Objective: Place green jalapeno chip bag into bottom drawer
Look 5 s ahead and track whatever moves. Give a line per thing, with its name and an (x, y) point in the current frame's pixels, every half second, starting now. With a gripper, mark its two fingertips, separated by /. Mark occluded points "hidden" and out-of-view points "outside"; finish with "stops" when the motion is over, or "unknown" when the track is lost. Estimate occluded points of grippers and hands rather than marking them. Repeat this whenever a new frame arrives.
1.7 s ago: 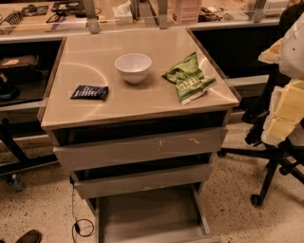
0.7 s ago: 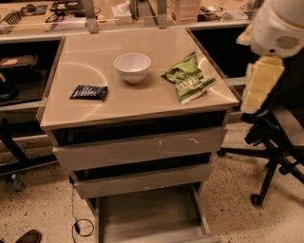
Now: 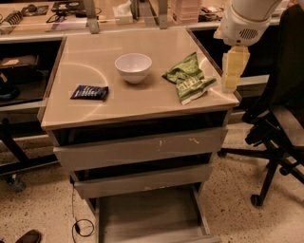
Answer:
green jalapeno chip bag: (189, 79) (189, 79) (189, 79) (189, 79) (189, 79) (189, 80) (190, 79) (191, 79) (191, 77) (199, 84) (203, 96)
robot gripper with yellow fingers: (228, 91)/(214, 36) (217, 91)/(204, 38) (206, 91)/(194, 39) (198, 92)/(187, 43) (196, 94)/(186, 50) (194, 97)/(186, 57) (193, 94)/(186, 65) (192, 88)/(188, 75) (191, 84)/(190, 79) (197, 92)/(196, 86) (201, 103)/(200, 97)

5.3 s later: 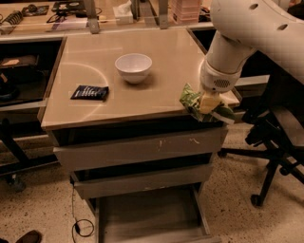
green jalapeno chip bag: (205, 105) (207, 112) (209, 131) (208, 146) (207, 160) (190, 196) (171, 222) (169, 226) (168, 225) (166, 225) (164, 227)
robot gripper with yellow fingers: (203, 112)/(201, 106) (204, 119)/(203, 113) (207, 138)/(205, 131) (205, 153)/(203, 146) (203, 167)/(202, 160) (186, 201)/(185, 196) (168, 227)/(166, 222) (166, 231)/(165, 225) (165, 229)/(163, 224) (163, 228)/(161, 224) (161, 230)/(159, 226)

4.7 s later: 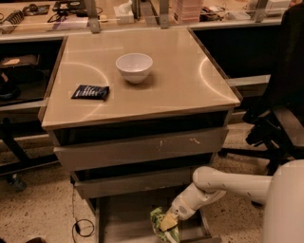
green jalapeno chip bag: (165, 226) (163, 228) (159, 227) (153, 226) (147, 224) (145, 224) (143, 223) (141, 222) (143, 221) (146, 219) (145, 217)
robot gripper with yellow fingers: (161, 229)/(160, 225) (160, 230)/(159, 226) (156, 229)/(155, 225) (150, 227)/(149, 223) (145, 225)/(144, 221) (143, 224)/(142, 220) (140, 223)/(139, 219) (137, 222)/(137, 218) (140, 220)/(140, 217) (142, 218)/(142, 214) (142, 215)/(142, 211)

